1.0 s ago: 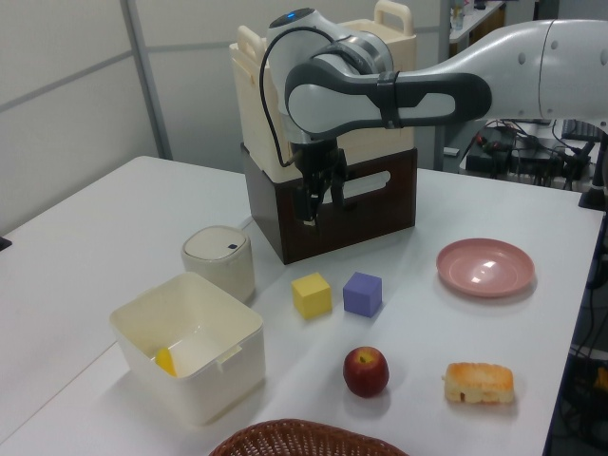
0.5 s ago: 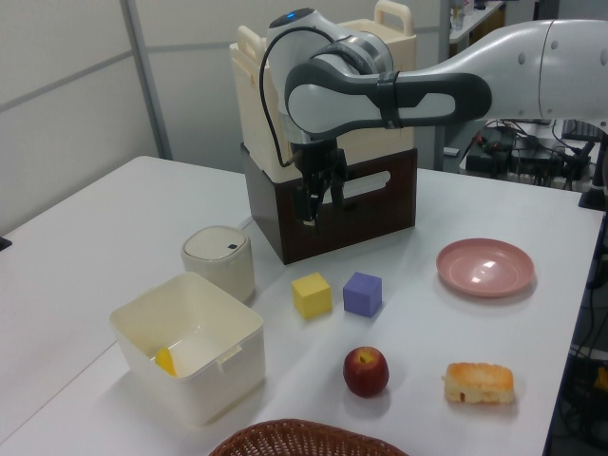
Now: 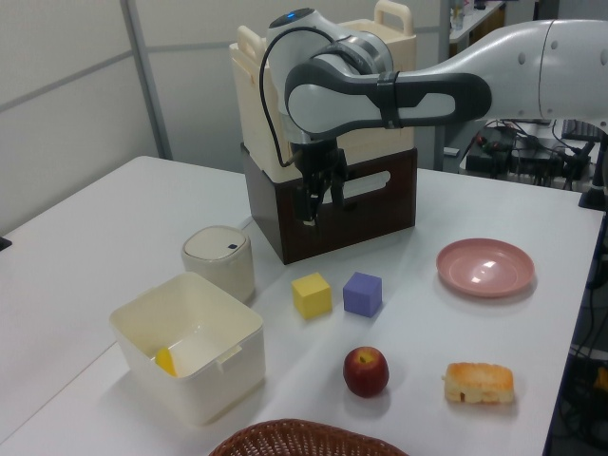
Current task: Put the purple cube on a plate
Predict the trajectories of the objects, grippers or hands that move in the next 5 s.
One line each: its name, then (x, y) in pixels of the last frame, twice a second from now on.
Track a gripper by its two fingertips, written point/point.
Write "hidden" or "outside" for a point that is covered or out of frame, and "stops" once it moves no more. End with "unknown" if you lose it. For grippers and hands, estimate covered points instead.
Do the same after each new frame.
purple cube: (363, 294) (363, 294) (363, 294) (363, 294) (363, 294) (363, 294) (363, 294) (363, 294) (363, 294) (365, 283) (369, 260)
gripper: (338, 205)/(316, 232) (338, 205)/(316, 232) (338, 205)/(316, 232) (337, 207)/(315, 233) (339, 205)/(317, 231) (367, 189)/(342, 213) (382, 229)/(363, 252) (377, 257)/(360, 279) (367, 272)/(349, 295) (362, 281)/(347, 300) (363, 249)/(352, 262)

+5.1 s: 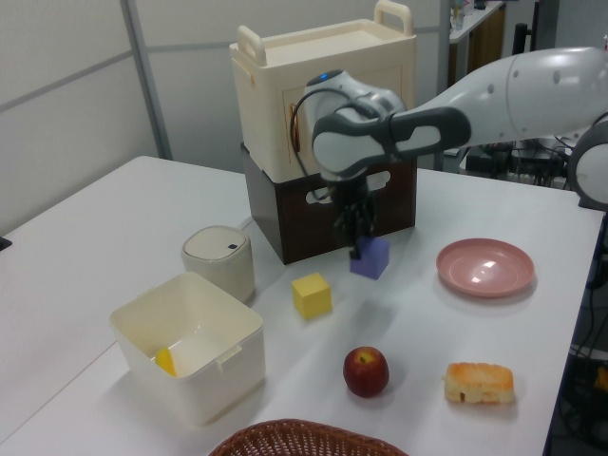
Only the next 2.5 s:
purple cube: (370, 257) (405, 226) (439, 224) (478, 244) (482, 266) (484, 269)
gripper: (367, 245)/(356, 258) (401, 211)/(391, 224) (435, 211)/(427, 224) (474, 231)/(468, 243) (472, 219)/(463, 241) (421, 193)/(409, 218)

